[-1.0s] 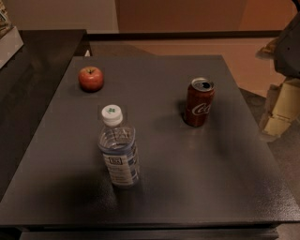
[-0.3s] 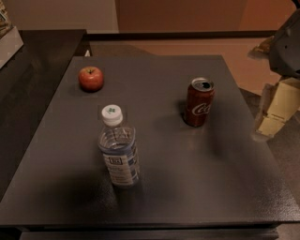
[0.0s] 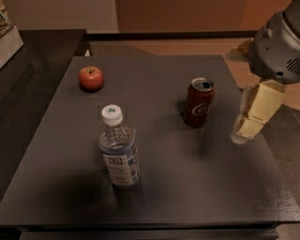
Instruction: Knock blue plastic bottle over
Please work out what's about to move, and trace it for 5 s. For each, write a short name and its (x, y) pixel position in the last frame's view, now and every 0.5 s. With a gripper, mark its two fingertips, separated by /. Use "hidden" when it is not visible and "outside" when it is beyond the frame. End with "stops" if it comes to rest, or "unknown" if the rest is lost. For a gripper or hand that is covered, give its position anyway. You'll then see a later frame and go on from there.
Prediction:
clear plastic bottle with blue label: (120, 149) (120, 149) (120, 149) (120, 149) (120, 149) (120, 149) (122, 143) (125, 134) (129, 126) (137, 106) (139, 103)
robot gripper: (238, 140)/(227, 56) (204, 150)/(186, 66) (182, 160)/(159, 76) (167, 169)/(138, 86) (155, 181)/(123, 97) (146, 194)/(112, 108) (137, 184)/(112, 109) (127, 164)/(117, 104) (118, 143)/(122, 99) (126, 125)/(127, 84) (130, 122)/(129, 84)

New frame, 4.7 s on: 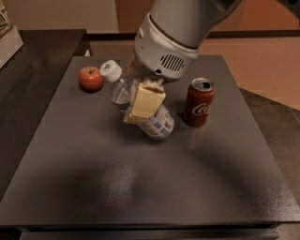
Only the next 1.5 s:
clear plastic bottle with blue label: (139, 102) (139, 104) (134, 109) (126, 115)
robot gripper: (128, 121)/(127, 82) (131, 123)/(130, 85) (127, 128)/(125, 93) (121, 135)/(118, 101)

